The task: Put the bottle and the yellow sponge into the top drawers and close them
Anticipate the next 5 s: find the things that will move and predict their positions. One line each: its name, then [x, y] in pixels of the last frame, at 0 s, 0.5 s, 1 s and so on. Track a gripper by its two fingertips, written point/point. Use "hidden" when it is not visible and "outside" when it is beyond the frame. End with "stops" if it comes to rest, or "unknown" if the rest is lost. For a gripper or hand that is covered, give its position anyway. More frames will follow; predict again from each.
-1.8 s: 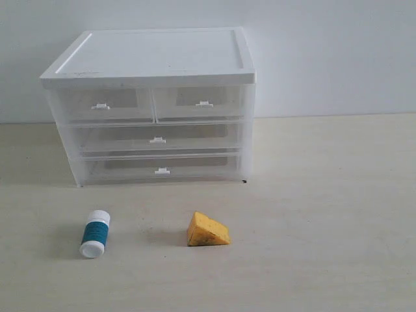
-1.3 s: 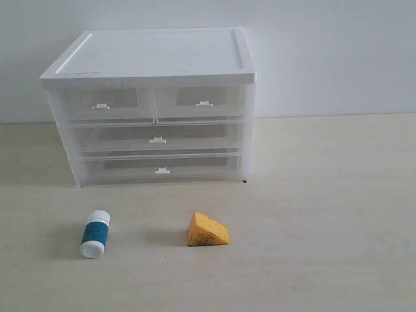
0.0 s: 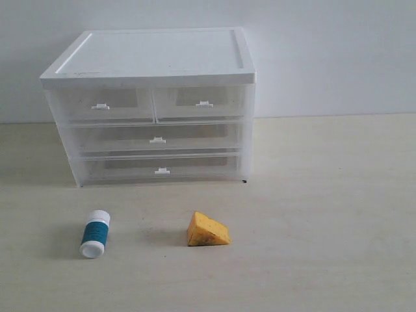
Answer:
robot's left gripper: outside [63, 162]/[63, 160] [104, 130]/[105, 128] [68, 132]/[68, 129] [77, 104]/[78, 102] [95, 99]/[98, 94] [98, 117]/[111, 109] [90, 116]/[104, 110] [98, 104]/[106, 91] [102, 89]/[102, 87] [106, 98]/[107, 96]
robot's right gripper: outside outside outside outside outside [407, 184]/[407, 184] [344, 175]/[344, 175] [255, 169]/[255, 169] [255, 168]/[255, 168] [248, 163]/[248, 163] [228, 155]/[228, 155]

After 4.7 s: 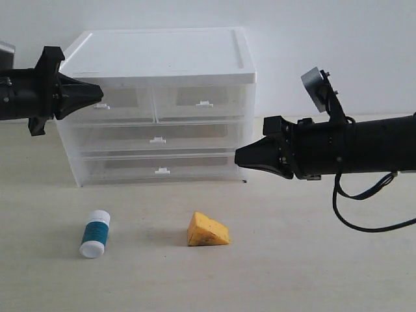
small clear plastic drawer: [200, 95] [200, 95] [200, 95] [200, 95] [200, 95] [200, 95] [200, 96] [201, 101] [202, 110] [199, 118] [198, 123]
robot's left gripper: [103, 95]/[104, 93] [110, 98]/[110, 97] [110, 98]/[111, 96] [110, 98]/[111, 96] [110, 98]/[111, 96] [110, 98]/[111, 96] [110, 98]/[111, 96] [110, 99]/[110, 97] [110, 99]/[110, 97] [110, 100]/[111, 98] [111, 102]/[112, 100]
robot's right gripper: [235, 158]/[235, 158] [223, 151]/[223, 151] [206, 123]/[216, 140] [201, 103]/[210, 120] [203, 97]/[212, 113] [195, 101]/[201, 109] [199, 107]/[200, 108] [196, 116]/[197, 117] [202, 128]/[202, 129] [195, 141]/[195, 142] [189, 169]/[190, 169]

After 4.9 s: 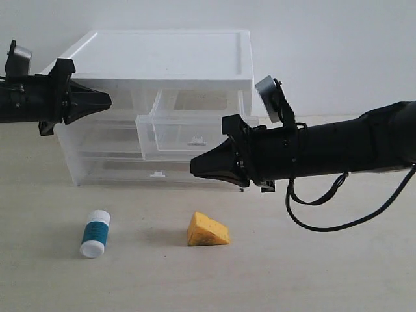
yellow sponge wedge: [207, 231] [207, 231] [207, 231] [207, 231] [207, 231] [200, 238] [186, 280] [176, 195] [168, 77] [183, 69] [186, 73]
robot's right gripper: [190, 168]/[190, 168] [187, 190]/[206, 198] [210, 243]/[227, 215] [210, 256]/[223, 223] [198, 244]/[211, 213] [196, 243]/[203, 227] [182, 293]/[187, 277] [149, 265]/[152, 250] [137, 68]/[154, 62] [172, 76]/[189, 70] [174, 79]/[193, 73]

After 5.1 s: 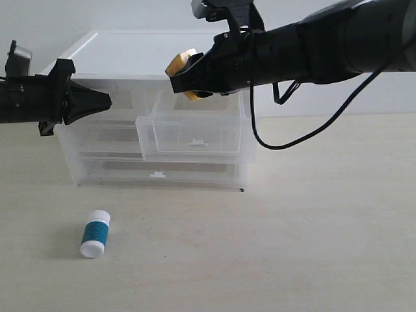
yellow sponge wedge: [187, 73] [197, 122] [199, 131] [200, 130] [209, 119] [211, 110] [209, 104] [207, 99] stops
small clear plastic drawer: [198, 123] [200, 124] [200, 125] [202, 124] [210, 115] [213, 107] [211, 100] [209, 95] stops
small clear plastic drawer: [105, 99] [105, 99] [105, 99] [105, 99] [112, 98] [115, 97] stops
clear plastic cabinet with white top: [154, 109] [154, 109] [154, 109] [154, 109] [159, 106] stops
robot's left gripper: [112, 102]/[112, 101] [112, 102]/[112, 101] [112, 102]/[112, 101] [112, 102]/[112, 101] [111, 101]/[112, 99] [111, 100]/[112, 99] [112, 100]/[112, 99] [108, 98]/[108, 96] [102, 109]/[102, 107] [103, 110]/[103, 108] [106, 129]/[109, 106]
robot's right gripper: [175, 81]/[194, 75] [166, 99]/[197, 87] [181, 130]/[196, 128] [206, 152]/[222, 151] [209, 117]/[224, 117] [216, 111]/[232, 112] [213, 91]/[228, 92] [202, 103]/[217, 104] [198, 98]/[225, 97] [199, 105]/[225, 104] [199, 105]/[225, 104]

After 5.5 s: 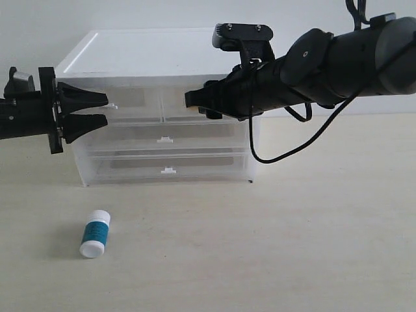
small clear plastic drawer: [115, 97] [115, 97] [116, 97] [114, 99] [111, 103] [108, 110] [105, 118] [102, 124] [104, 133] [102, 134] [101, 128]
robot's left gripper: [109, 120]/[111, 98] [111, 116]/[111, 102] [113, 110]/[113, 105] [113, 110]/[113, 107] [108, 117]/[109, 114] [109, 132]/[110, 129] [104, 145]/[104, 142] [101, 151]/[102, 147] [100, 161]/[108, 136] [99, 173]/[108, 151] [89, 165]/[104, 142]
robot's right gripper: [199, 106]/[225, 104] [199, 106]/[225, 104] [199, 106]/[225, 104] [199, 106]/[226, 103] [199, 110]/[225, 107] [198, 111]/[224, 109] [198, 112]/[225, 110] stops

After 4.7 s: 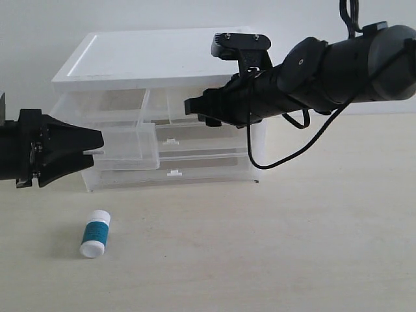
white bottle with teal label: [96, 234] [96, 234] [96, 234] [95, 234] [94, 235] [93, 239] [65, 251] [45, 167] [56, 81] [96, 93] [105, 118]
robot's left gripper: [95, 161]/[105, 140] [87, 173]/[103, 152] [72, 222]/[102, 213] [73, 219]/[107, 214] [69, 245]/[104, 238] [82, 249]/[102, 245] [51, 262]/[75, 259] [28, 179]/[52, 174] [52, 78]/[74, 71] [94, 96]/[114, 90] [90, 91]/[120, 83]

